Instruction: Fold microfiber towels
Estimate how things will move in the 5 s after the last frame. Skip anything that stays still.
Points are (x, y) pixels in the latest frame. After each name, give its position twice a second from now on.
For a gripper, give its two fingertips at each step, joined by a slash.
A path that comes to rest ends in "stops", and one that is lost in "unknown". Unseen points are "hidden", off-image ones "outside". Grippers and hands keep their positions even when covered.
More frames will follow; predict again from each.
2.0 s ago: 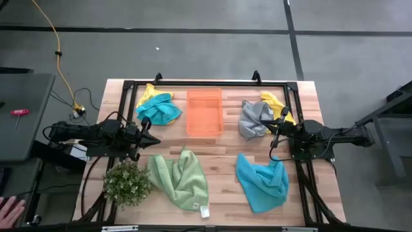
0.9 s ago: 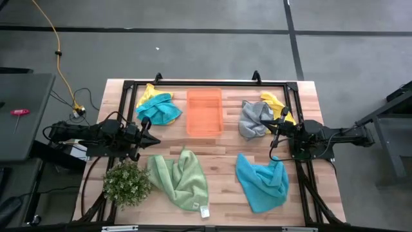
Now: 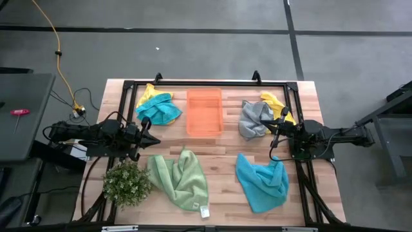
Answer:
robot's left gripper: (161, 142)/(161, 143) (161, 142)/(161, 143) (161, 142)/(161, 143) (161, 142)/(161, 143) (161, 142)/(161, 143) (161, 142)/(161, 143) (161, 142)/(161, 143) (161, 142)/(161, 143) (159, 137)/(159, 137) (165, 141)/(164, 145) (182, 147)/(181, 154)
robot's right gripper: (260, 121)/(260, 121) (260, 121)/(260, 121) (260, 121)/(260, 121) (260, 121)/(260, 121) (260, 121)/(260, 121) (261, 120)/(261, 120) (270, 125)/(270, 125) (251, 139)/(251, 139) (237, 157)/(237, 157) (252, 163)/(252, 159) (258, 169)/(258, 163)

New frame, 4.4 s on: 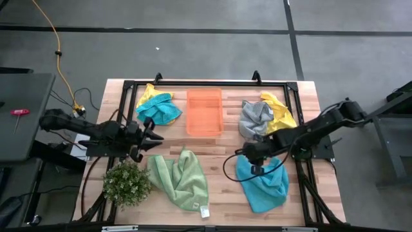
blue microfiber towel: (263, 183) (263, 183) (263, 183) (263, 184) (250, 180) (237, 176) (229, 174) (229, 174) (229, 176) (227, 176) (225, 179)
robot's left gripper: (164, 140)/(163, 144) (178, 146)/(176, 153) (192, 157)/(190, 164) (200, 168)/(198, 175) (201, 169)/(199, 176) (200, 153)/(200, 160) (202, 147)/(203, 154) (204, 147)/(206, 154) (206, 155)/(206, 160) (201, 156)/(201, 156) (191, 179)/(191, 179)
robot's right gripper: (249, 162)/(249, 158) (257, 168)/(258, 162) (259, 176)/(260, 170) (252, 180)/(252, 179) (220, 171)/(220, 171) (223, 164)/(223, 163) (224, 161)/(224, 161) (223, 161)/(223, 161) (223, 162)/(223, 161) (226, 160)/(226, 159) (230, 162)/(230, 161)

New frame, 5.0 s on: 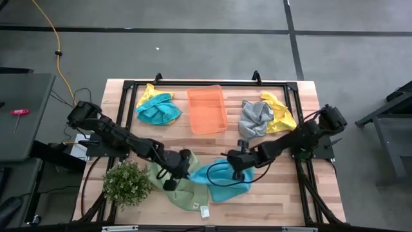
blue microfiber towel: (225, 179) (226, 188) (230, 193) (231, 193) (232, 193) (232, 193) (232, 193) (232, 193) (232, 190) (223, 169) (218, 144)
robot's left gripper: (191, 179)/(191, 179) (190, 184)/(190, 184) (191, 183)/(191, 183) (191, 183)/(191, 183) (191, 183)/(191, 183) (191, 183)/(191, 183) (192, 183)/(192, 183) (192, 183)/(192, 183) (195, 179)/(195, 179) (199, 154)/(199, 154) (192, 129)/(192, 129)
robot's right gripper: (230, 162)/(230, 161) (239, 180)/(239, 180) (250, 186)/(250, 186) (238, 176)/(237, 175) (229, 171)/(228, 165) (230, 174)/(228, 169) (231, 175)/(228, 170) (231, 175)/(231, 174) (233, 161)/(233, 161) (248, 142)/(248, 142) (255, 129)/(255, 129)

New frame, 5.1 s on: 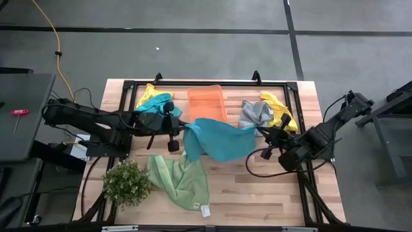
blue microfiber towel: (218, 139) (218, 138) (224, 143) (230, 148) (233, 151) stops
robot's left gripper: (191, 125)/(191, 125) (183, 124)/(183, 125) (181, 124)/(182, 129) (199, 142)/(199, 148) (210, 154)/(209, 160) (210, 154)/(209, 160) (210, 155)/(210, 160) (212, 156)/(211, 158) (213, 151)/(212, 157) (214, 154)/(213, 161) (215, 156)/(214, 161)
robot's right gripper: (257, 127)/(257, 127) (261, 125)/(261, 125) (261, 128)/(261, 128) (260, 136)/(260, 136) stops

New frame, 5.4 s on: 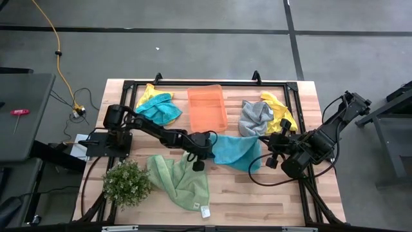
blue microfiber towel: (233, 151) (232, 151) (216, 139) (213, 137) (210, 136) (207, 135) (195, 136) (183, 137) (178, 137) stops
robot's left gripper: (214, 157)/(214, 158) (210, 139)/(210, 139) (182, 121)/(182, 121) (171, 106)/(171, 106) (166, 117)/(166, 117) (158, 117)/(158, 117) (156, 108)/(156, 108) (162, 118)/(162, 118) stops
robot's right gripper: (259, 138)/(259, 138) (259, 135)/(259, 135) (261, 130)/(261, 130) (265, 124)/(265, 124) (264, 126)/(264, 126) (262, 130)/(262, 130) (261, 122)/(261, 122) (252, 135)/(252, 135) (226, 147)/(226, 147) (214, 151)/(213, 145) (204, 142)/(203, 136)

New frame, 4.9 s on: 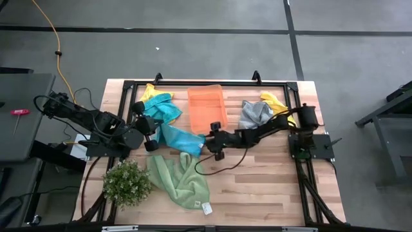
blue microfiber towel: (178, 138) (178, 138) (178, 138) (178, 138) (178, 138) (178, 138) (178, 138) (178, 138) (179, 137) (187, 135) (203, 134)
robot's left gripper: (164, 121)/(164, 121) (164, 121)/(164, 121) (164, 122)/(164, 122) (164, 122)/(164, 122) (164, 122)/(164, 122) (164, 122)/(164, 122) (164, 122)/(164, 122) (164, 122)/(164, 122) (164, 122)/(164, 122) (167, 121)/(167, 121) (174, 113)/(174, 113)
robot's right gripper: (205, 144)/(204, 137) (204, 141)/(203, 136) (205, 137)/(204, 133) (207, 134)/(206, 131) (206, 137)/(205, 132) (206, 140)/(206, 135) (205, 142)/(204, 138) (202, 139)/(202, 135) (202, 136)/(202, 135) (218, 128)/(218, 128) (246, 116)/(246, 116)

